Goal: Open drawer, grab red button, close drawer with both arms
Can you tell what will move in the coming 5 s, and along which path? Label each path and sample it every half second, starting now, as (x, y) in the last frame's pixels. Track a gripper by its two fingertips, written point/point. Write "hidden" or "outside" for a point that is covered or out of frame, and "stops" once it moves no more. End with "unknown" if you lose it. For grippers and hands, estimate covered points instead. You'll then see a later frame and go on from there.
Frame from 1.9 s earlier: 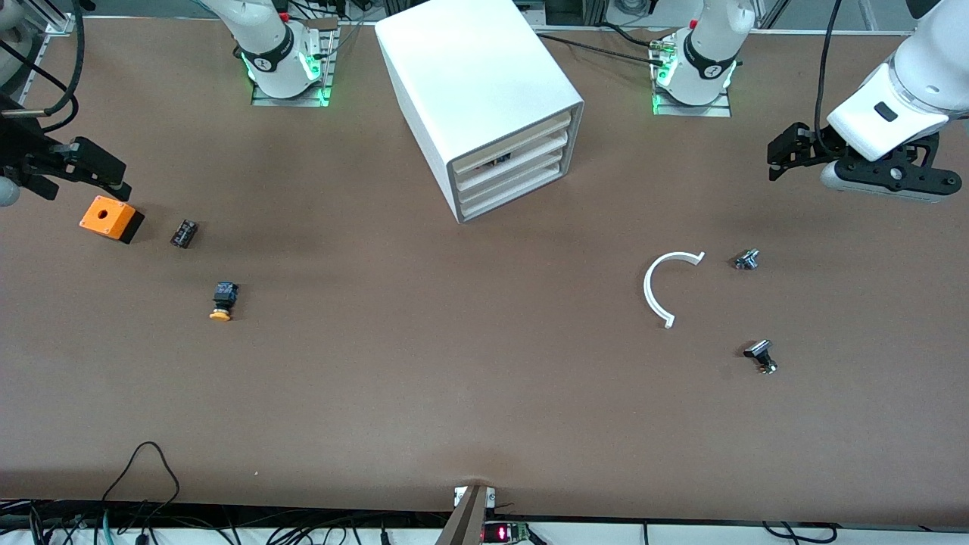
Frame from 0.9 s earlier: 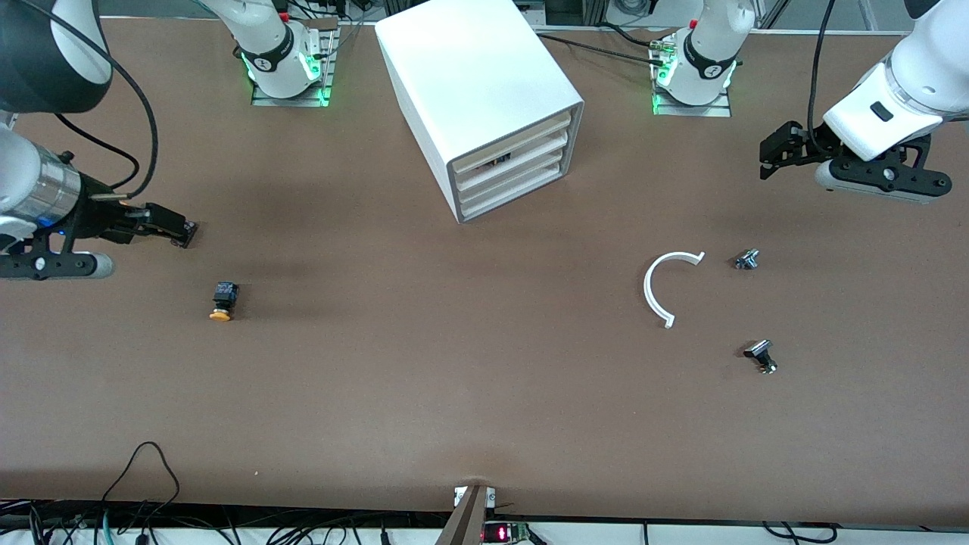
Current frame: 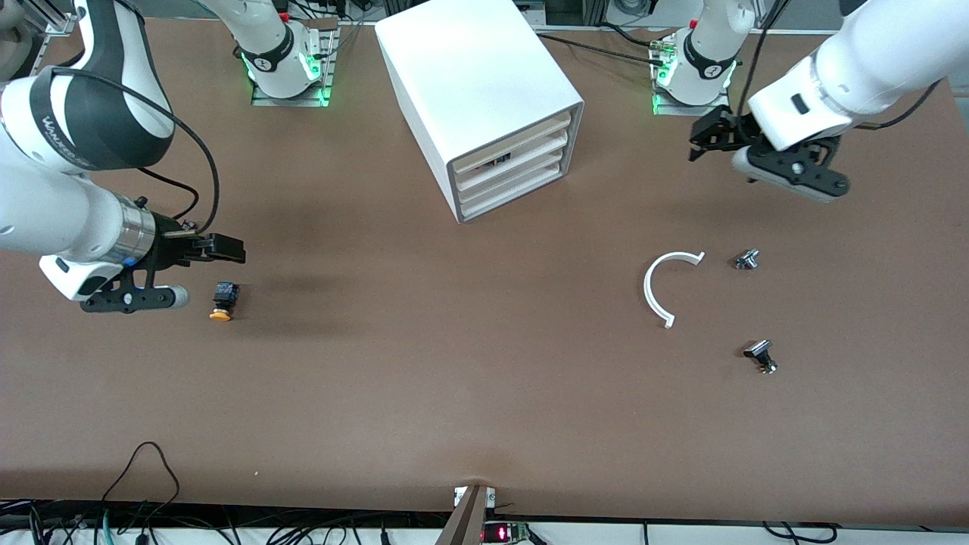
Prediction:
white drawer: (495, 112) (495, 112) (495, 112) (495, 112) (495, 112) (495, 112) (496, 115) (509, 146) (523, 175) (528, 188) (528, 188)
red push button: (495, 159) (495, 159) (495, 159) (495, 159) (495, 159) (495, 159) (495, 159) (505, 177) (519, 207) (525, 220) (525, 220)
robot's left gripper: (689, 156)/(742, 176) (604, 125)/(639, 154) (576, 159)/(593, 195) (547, 160)/(558, 190) (537, 154)/(544, 180) (523, 150)/(528, 170) (523, 153)/(524, 160) (538, 177)/(539, 183) (560, 212)/(561, 218) (567, 212)/(573, 237) (611, 208)/(631, 240)
robot's right gripper: (190, 261)/(241, 258) (227, 270)/(276, 270) (265, 270)/(313, 272) (293, 267)/(341, 273) (325, 264)/(370, 276) (359, 257)/(401, 275) (408, 251)/(443, 280) (423, 248)/(452, 284) (459, 233)/(483, 272) (510, 207)/(533, 244) (523, 198)/(546, 232)

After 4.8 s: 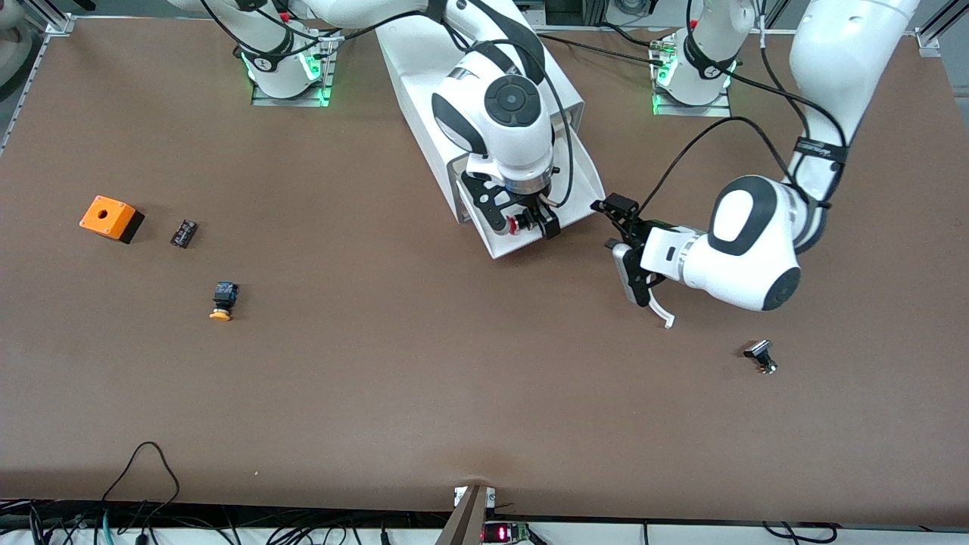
white drawer: (528, 188) (528, 188) (528, 188) (528, 188) (528, 188) (528, 188) (528, 187) (518, 164) (511, 146) (504, 131) (496, 115)
red push button: (525, 220) (525, 220) (525, 220) (480, 244) (368, 296) (294, 309) (267, 310) stops
robot's left gripper: (593, 206)/(606, 240) (622, 217)/(648, 244) (645, 230)/(682, 246) (676, 242)/(722, 257) (639, 261)/(682, 267) (581, 267)/(622, 263) (539, 243)/(578, 233) (529, 221)/(569, 212) (517, 195)/(557, 189) (507, 181)/(547, 176) (505, 176)/(545, 171)
robot's right gripper: (523, 198)/(546, 233) (522, 203)/(542, 230) (526, 210)/(537, 224) (477, 233)/(493, 245) (366, 282)/(386, 287) (280, 310)/(300, 309) (254, 309)/(272, 307) (255, 304)/(278, 303) (222, 320)/(264, 319) (183, 303)/(229, 302) (135, 256)/(189, 255)

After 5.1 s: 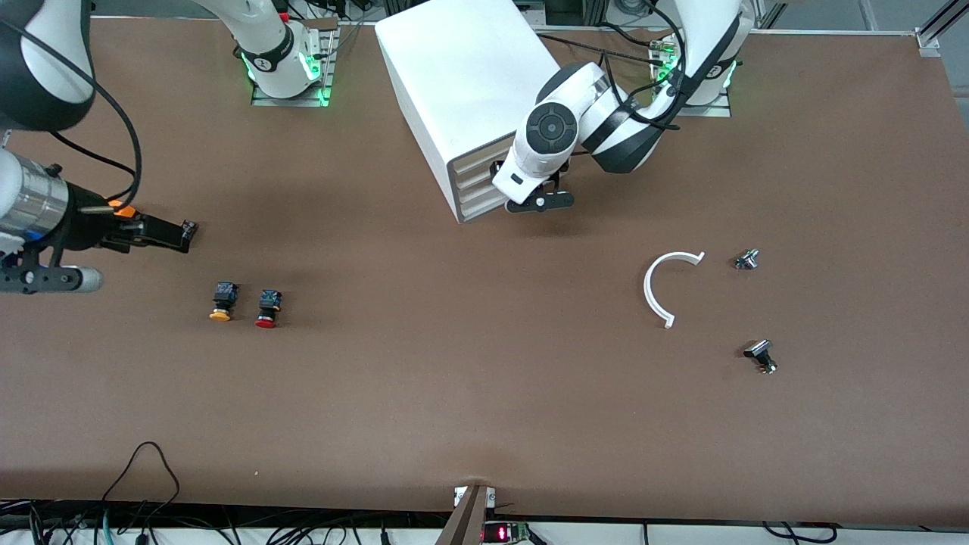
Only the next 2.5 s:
robot's left gripper: (505, 176)/(545, 171) (560, 209)/(605, 201) (661, 224)/(716, 226) (769, 212)/(829, 225) (788, 183)/(849, 194) (790, 185)/(851, 195)
robot's right gripper: (131, 247)/(185, 247) (121, 222)/(179, 228) (101, 200)/(162, 206) (106, 171)/(166, 177) (108, 167)/(168, 172) (95, 168)/(157, 170)

